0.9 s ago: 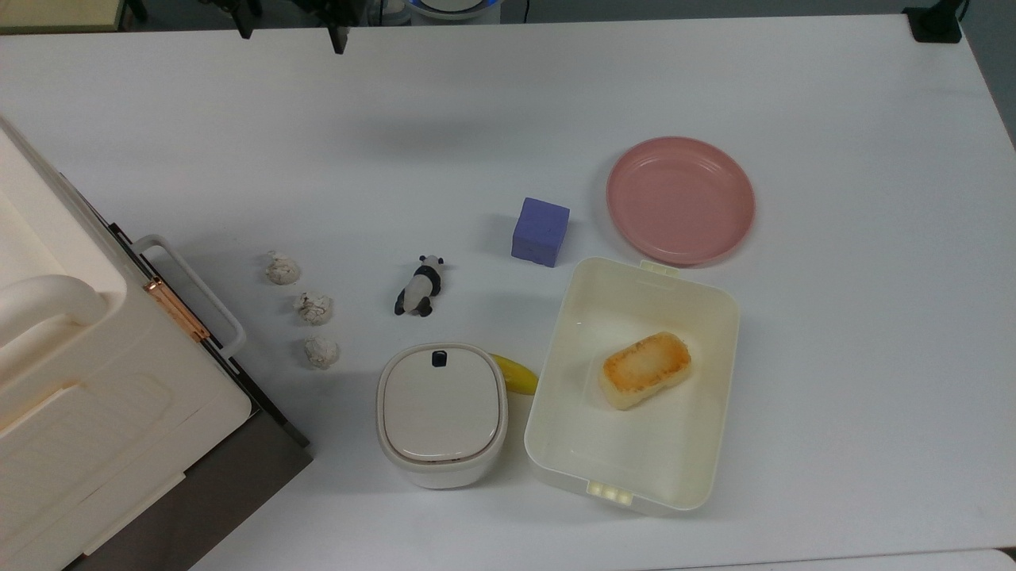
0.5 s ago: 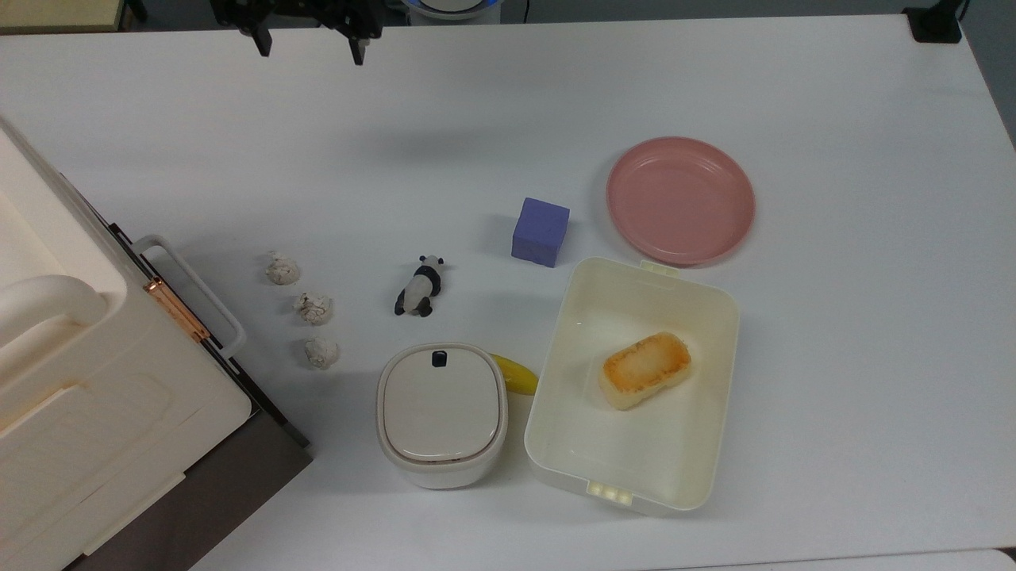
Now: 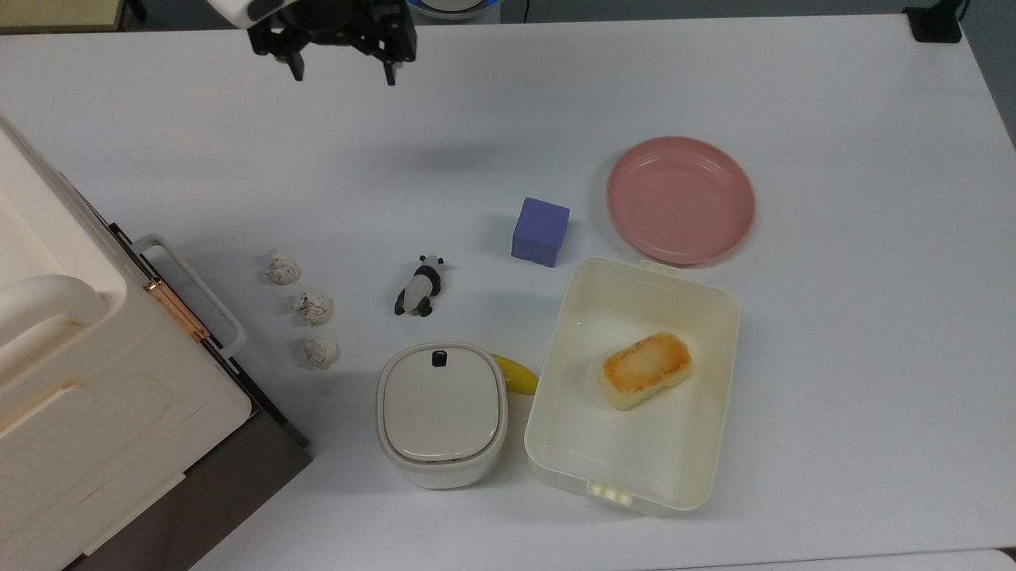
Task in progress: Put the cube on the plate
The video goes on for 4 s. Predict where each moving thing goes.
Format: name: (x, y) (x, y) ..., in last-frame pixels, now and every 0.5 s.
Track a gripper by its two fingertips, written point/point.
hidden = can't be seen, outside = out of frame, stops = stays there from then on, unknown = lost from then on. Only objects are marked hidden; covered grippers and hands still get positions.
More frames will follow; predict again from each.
purple cube: (540, 232) (540, 232) (540, 232) (540, 232) (543, 233) (548, 224) (622, 176) (652, 171) (654, 173)
black two-finger gripper: (299, 79)/(392, 84) (397, 124)/(484, 127) (455, 208)/(534, 216) (496, 221)/(570, 237) (508, 228)/(575, 242) (522, 221)/(573, 229) (593, 176)/(650, 176) (624, 160)/(691, 162) (587, 133)/(662, 136)

